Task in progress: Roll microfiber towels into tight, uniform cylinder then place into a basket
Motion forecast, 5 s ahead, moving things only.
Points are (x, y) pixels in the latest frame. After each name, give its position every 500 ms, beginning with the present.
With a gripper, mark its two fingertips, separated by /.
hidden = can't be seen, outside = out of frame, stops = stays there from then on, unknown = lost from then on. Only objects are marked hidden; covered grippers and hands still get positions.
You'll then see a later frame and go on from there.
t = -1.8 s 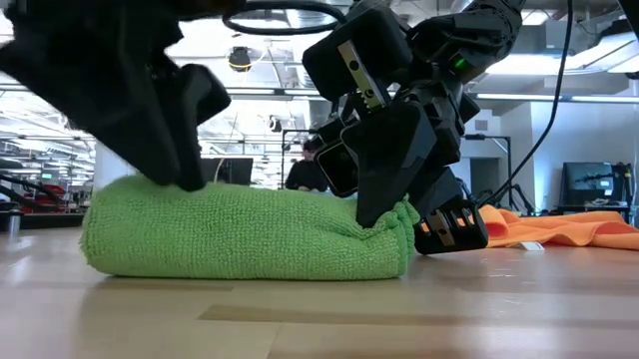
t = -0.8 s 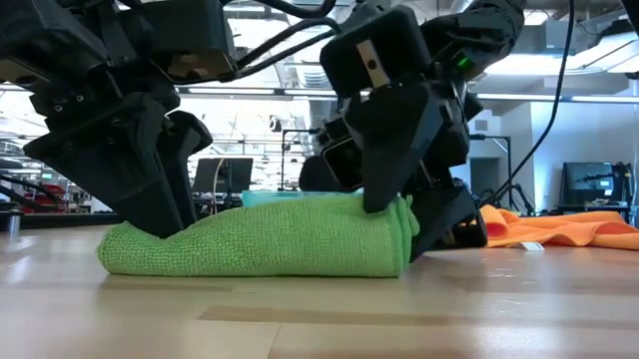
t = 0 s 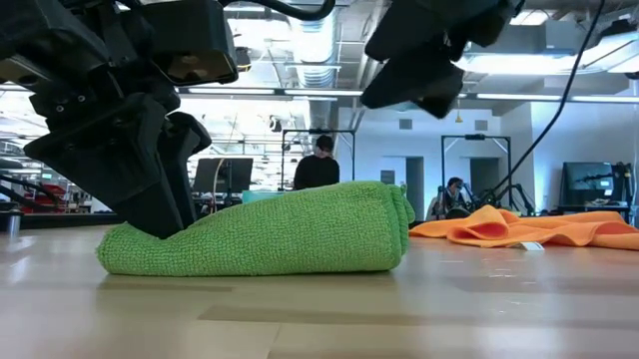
robot's left gripper: (185, 243)/(169, 248) (185, 243)/(170, 248) (188, 242)/(174, 246) (254, 74)/(238, 70) (260, 235)/(252, 248) (232, 259)/(223, 270) (239, 261)/(231, 271) stops
robot's right gripper: (369, 54)/(364, 103) (321, 171)/(321, 173) (350, 270)/(350, 270) (347, 272)/(347, 273) (345, 273)/(345, 273) (346, 273)/(348, 275) (353, 232)/(358, 244) (417, 74)/(416, 85) (391, 151)/(395, 159) (334, 154)/(343, 180) (317, 190)/(328, 215)

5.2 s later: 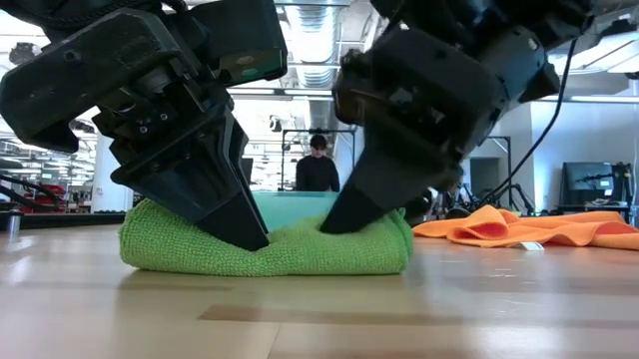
green microfiber towel: (266, 242) (268, 242) (270, 241) (270, 240) (270, 239) (270, 239) (270, 240) (270, 242) (269, 242) (269, 241) (274, 227)
robot's left gripper: (240, 260)/(232, 271) (243, 258)/(234, 270) (230, 148)/(221, 145) (183, 58)/(178, 45) (143, 107)/(131, 89) (149, 175)/(141, 153) (159, 185)/(152, 155) (175, 197)/(170, 171) (168, 247)/(159, 228) (167, 240)/(160, 236) (204, 189)/(204, 188)
robot's right gripper: (320, 238)/(331, 254) (345, 263)/(350, 280) (352, 275)/(353, 279) (348, 273)/(349, 278) (345, 271)/(346, 276) (347, 272)/(348, 277) (346, 272)/(347, 276) (345, 271)/(346, 276) (344, 271)/(346, 275) (341, 268)/(343, 273) (323, 242)/(325, 246)

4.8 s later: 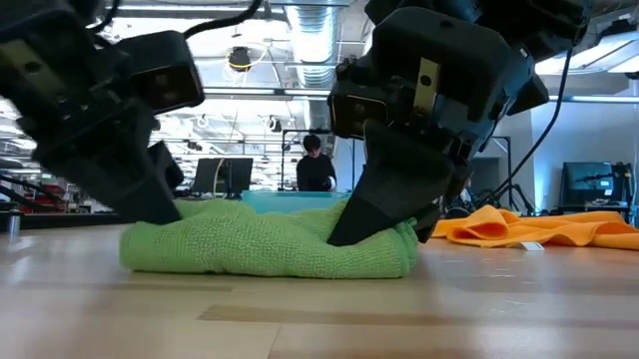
green microfiber towel: (269, 240) (283, 206) (298, 172) (311, 149) (316, 172) (321, 195) (326, 214) (330, 216) (337, 216) stops
translucent teal basket: (315, 212) (315, 212) (315, 212) (315, 212) (315, 212) (315, 212) (315, 212) (319, 212) (327, 212) stops
robot's left gripper: (181, 230)/(180, 229) (218, 154)/(217, 153) (269, 122)/(269, 121) (276, 128)/(276, 127) (289, 175)/(289, 175) (289, 191)/(290, 191) (297, 170)/(303, 170) (285, 132)/(289, 133) (281, 127)/(285, 129) (277, 139)/(281, 139) (289, 159)/(290, 161)
robot's right gripper: (327, 256)/(329, 260) (325, 211)/(327, 214) (329, 150)/(330, 152) (330, 143)/(331, 144) (335, 173)/(336, 173) (342, 204)/(343, 205) (345, 205)/(346, 206) (349, 206)/(351, 208) (352, 199)/(358, 207) (371, 177)/(375, 188) (419, 121)/(417, 135)

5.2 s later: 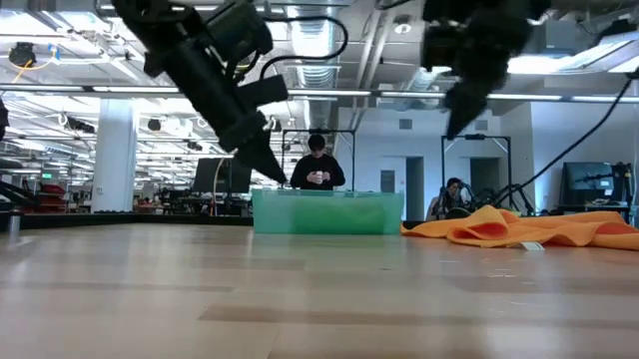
robot's left gripper: (285, 172)/(286, 174) (270, 184)/(273, 187) (285, 137)/(289, 137) (285, 62)/(285, 54) (279, 55)/(277, 46) (279, 57)/(277, 49) (278, 59)/(275, 51) (277, 60)/(275, 52) (286, 73)/(284, 66) (353, 99)/(354, 98) (412, 148)/(417, 156)
robot's right gripper: (450, 123)/(444, 138) (497, 173)/(490, 182) (511, 167)/(505, 178) (504, 149)/(499, 168) (461, 233)/(467, 226) (464, 260)/(477, 256) (414, 223)/(427, 238) (386, 198)/(396, 213) (378, 120)/(384, 139) (468, 37)/(468, 52) (477, 67)/(478, 79)

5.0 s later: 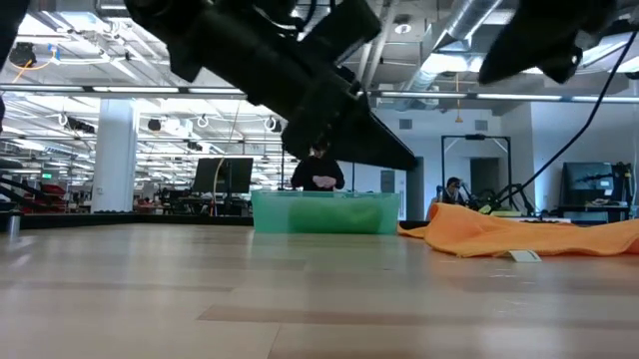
orange microfiber towel: (527, 235) (527, 237) (511, 240) (495, 243) (462, 252) (449, 255) (447, 256) (447, 256) (448, 256) stops
robot's left gripper: (412, 148)/(417, 156) (466, 198)/(478, 212) (426, 256)/(433, 266) (358, 262)/(356, 270) (217, 242)/(208, 248) (215, 236)/(207, 241) (198, 171)/(188, 176) (184, 170)/(169, 182) (209, 227)/(180, 254) (216, 242)/(195, 267) (223, 260)/(222, 261)
robot's right gripper: (477, 67)/(478, 79) (477, 103)/(480, 111) (477, 103)/(481, 112) (479, 105)/(482, 113) (479, 105)/(482, 113) (479, 105)/(482, 113) (479, 105)/(482, 113) (478, 108)/(481, 115) (478, 157)/(480, 160) (463, 136)/(463, 141) (504, 24)/(486, 46)

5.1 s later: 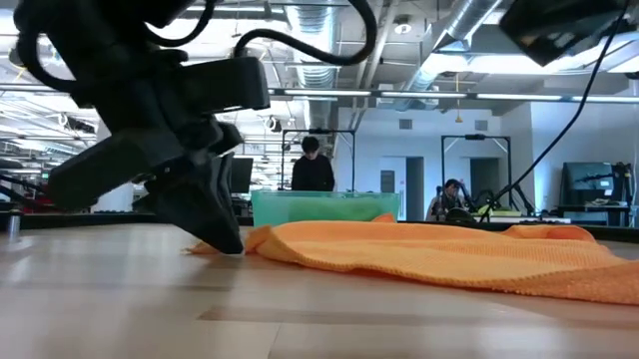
orange microfiber towel: (453, 255) (435, 258) (423, 259) (423, 259) (423, 259) (378, 232) (377, 144) (392, 137) (405, 121) (405, 103) (382, 80)
robot's left gripper: (226, 261)/(225, 262) (177, 258)/(177, 258) (159, 261)/(158, 262) (157, 260)/(156, 261) (156, 260)/(155, 260) (80, 250)/(78, 250) outside (157, 38)/(156, 38) outside outside outside
robot's right gripper: (538, 3)/(513, 31) outside/(564, 12) outside outside outside outside outside outside outside outside outside

